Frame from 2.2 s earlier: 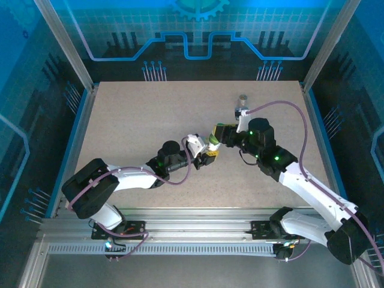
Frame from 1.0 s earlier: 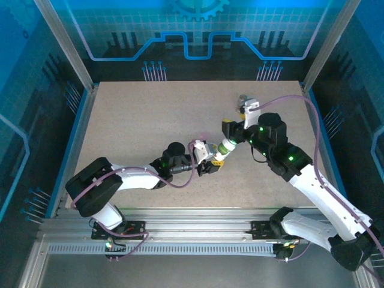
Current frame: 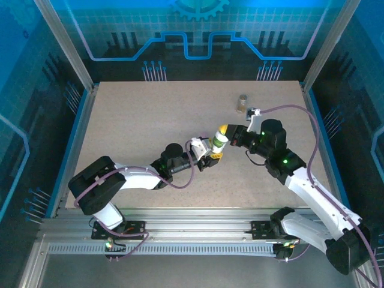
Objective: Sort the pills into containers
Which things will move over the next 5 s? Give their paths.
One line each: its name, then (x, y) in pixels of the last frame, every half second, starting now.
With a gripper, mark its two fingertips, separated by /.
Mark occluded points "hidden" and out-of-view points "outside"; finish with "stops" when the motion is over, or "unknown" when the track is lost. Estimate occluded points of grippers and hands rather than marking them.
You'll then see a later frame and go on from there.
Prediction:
white pill bottle with green cap: (220, 141) (220, 144) (220, 146) (219, 146) (220, 147) (222, 149) (223, 149) (224, 147) (225, 144) stops
robot's right gripper: (225, 126)/(225, 127) (226, 127)/(231, 127) (215, 129)/(226, 127) (211, 130)/(222, 128) (214, 128)/(221, 127) (217, 129)/(225, 127) (222, 130)/(229, 126) (215, 127)/(226, 120) (245, 125)/(258, 124) (234, 130)/(244, 130) (224, 126)/(236, 124)

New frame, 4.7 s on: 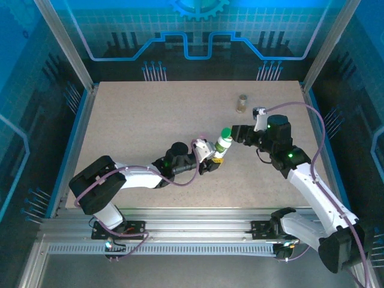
white pill bottle with green cap: (223, 143) (223, 145) (221, 147) (220, 146) (213, 147) (202, 146) (196, 146) (196, 147) (196, 146) stops
robot's left gripper: (217, 150)/(221, 159) (218, 150)/(223, 159) (217, 153)/(221, 162) (214, 153)/(218, 162) (205, 153)/(210, 162) (191, 156)/(197, 163) (183, 153)/(188, 160) (183, 155)/(188, 162) (179, 152)/(182, 160) (177, 146)/(178, 155) (177, 145)/(177, 154)
robot's right gripper: (232, 128)/(242, 128) (218, 130)/(231, 127) (219, 133)/(234, 128) (226, 125)/(240, 122) (233, 129)/(247, 127) (234, 142)/(246, 138) stops

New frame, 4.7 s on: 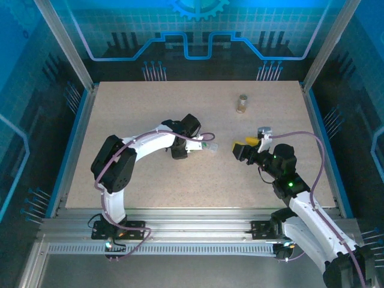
white pill bottle with green cap: (195, 145) (195, 143) (196, 142) (199, 142) (200, 141) (200, 140) (201, 139) (202, 140) (204, 141) (204, 140) (202, 137)
robot's left gripper: (179, 146)/(180, 155) (178, 141)/(178, 151) (181, 137)/(181, 147) (183, 139)/(182, 149) (182, 135)/(180, 144) (184, 132)/(180, 140) (185, 129)/(180, 137) (187, 129)/(181, 137) (188, 128)/(182, 135) (188, 128)/(182, 135) (187, 125)/(180, 132)

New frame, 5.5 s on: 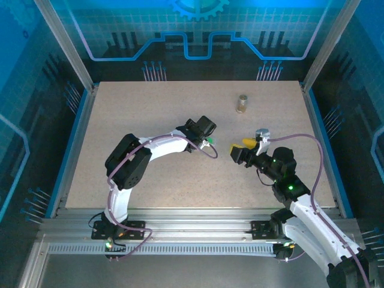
white pill bottle with green cap: (203, 138) (200, 134) (201, 134) (201, 135) (201, 134) (198, 132) (196, 130) (197, 130) (199, 128) (201, 126) (202, 127)
robot's left gripper: (187, 125)/(181, 132) (186, 122)/(179, 130) (186, 123)/(179, 129) (188, 122)/(182, 129) (186, 122)/(180, 129) (184, 119)/(178, 126) (182, 121)/(176, 129) (183, 121)/(177, 128) (185, 121)/(179, 128) (192, 114)/(185, 121) (187, 118)/(181, 125)

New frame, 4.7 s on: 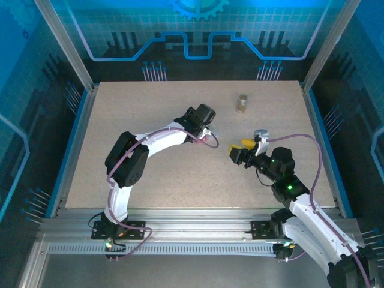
white pill bottle with green cap: (202, 125) (203, 129) (204, 129) (203, 131) (202, 131) (203, 132) (197, 128) (194, 124) (200, 120) (199, 131) (193, 140)
robot's left gripper: (188, 113)/(182, 120) (187, 118)/(181, 125) (191, 117)/(185, 124) (188, 121)/(182, 128) (186, 120)/(180, 127) (188, 120)/(182, 127) (181, 119)/(176, 127) (177, 121)/(175, 130) (189, 124)/(194, 133) (200, 135)/(204, 145) (196, 144)/(199, 154)
robot's right gripper: (231, 145)/(242, 141) (230, 145)/(242, 141) (230, 145)/(242, 141) (230, 145)/(242, 141) (230, 145)/(242, 141) (230, 146)/(241, 142) (230, 146)/(241, 142) (228, 147)/(240, 143) (227, 145)/(237, 141) (211, 137)/(213, 128) (198, 149)/(199, 135)

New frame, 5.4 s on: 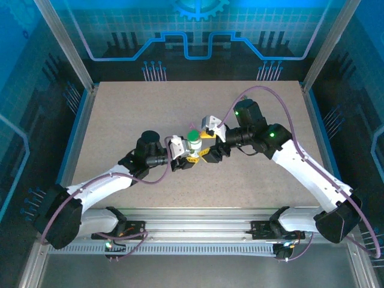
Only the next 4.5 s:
white pill bottle with green cap: (194, 143) (200, 149) (209, 145) (215, 142) (214, 144) (211, 147) stops
robot's left gripper: (196, 149)/(199, 159) (201, 152)/(203, 164) (202, 152)/(203, 164) (184, 130)/(198, 148) (144, 129)/(162, 126) (153, 135)/(171, 131) (178, 139)/(191, 137) (189, 144)/(200, 141) (196, 144)/(205, 141) (202, 146)/(209, 144)
robot's right gripper: (199, 154)/(201, 138) (197, 156)/(198, 142) (198, 158)/(198, 146) (216, 143)/(223, 137) (208, 146)/(216, 141) (203, 148)/(213, 141) (208, 141)/(220, 134) (212, 136)/(222, 134) (213, 138)/(220, 138) (213, 142)/(220, 141)

